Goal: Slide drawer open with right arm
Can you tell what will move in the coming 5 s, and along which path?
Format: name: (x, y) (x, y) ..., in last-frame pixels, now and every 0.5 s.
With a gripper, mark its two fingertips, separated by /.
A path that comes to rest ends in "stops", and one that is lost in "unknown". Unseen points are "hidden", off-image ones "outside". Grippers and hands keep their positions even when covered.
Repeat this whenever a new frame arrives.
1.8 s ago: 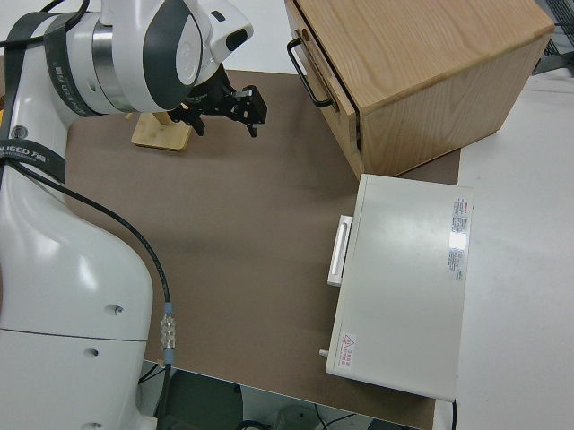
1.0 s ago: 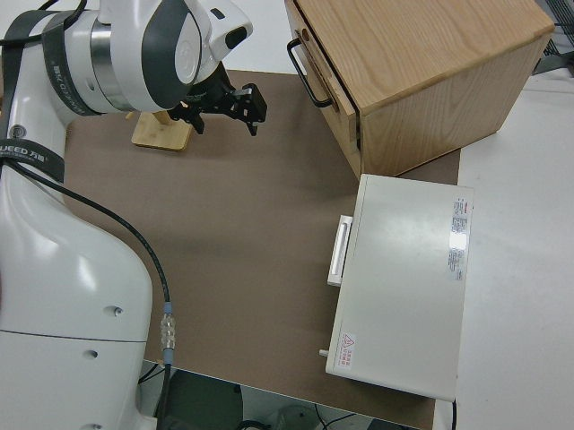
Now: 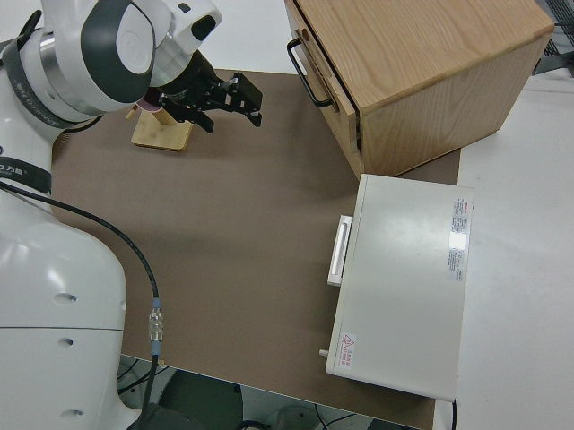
wooden drawer with black handle: (382, 54) (382, 54) (382, 54) (382, 54) (382, 54) (382, 54) (382, 54) (379, 55) (374, 57) (369, 59) (336, 72)
small green box: hidden hidden hidden hidden hidden hidden hidden hidden hidden (341, 86) (308, 100)
black gripper: (258, 125)/(211, 132) (252, 112)/(221, 127) (246, 99)/(232, 122) (242, 86)/(244, 117) (268, 73)/(273, 105) (289, 64)/(294, 97) (302, 60)/(306, 92) (306, 62)/(308, 87) (303, 67)/(305, 83) (300, 72)/(302, 79) (266, 87)/(269, 93)

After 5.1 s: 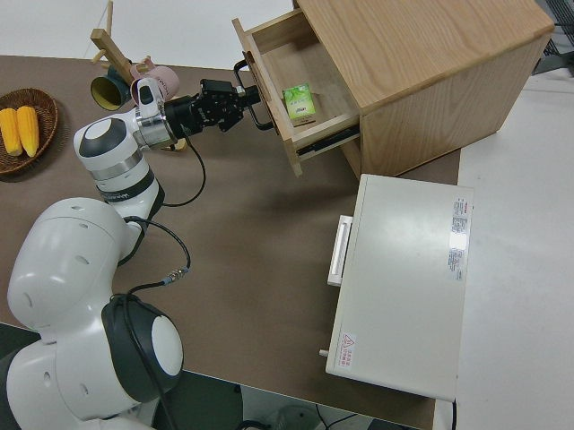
wooden drawer with black handle: (326, 76) (303, 86) (288, 93) (276, 98) (272, 100) stops
small green box: (299, 104) (275, 114) (260, 121) (248, 126) (243, 129) stops
black gripper: (257, 90)/(259, 97) (233, 101)/(236, 108) (217, 107)/(219, 115) (205, 113)/(207, 120) (200, 115)/(203, 122) (192, 114)/(197, 124) (180, 108)/(190, 126) (167, 102)/(183, 129) (157, 104)/(168, 131) (167, 108)/(164, 130) (191, 113)/(169, 126)

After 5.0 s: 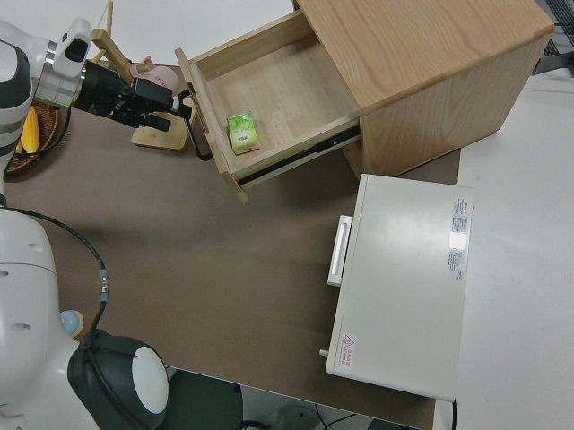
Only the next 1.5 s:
black gripper: (191, 113)/(169, 126) (226, 122)/(193, 125) (261, 132)/(217, 124) (284, 138)/(233, 124)

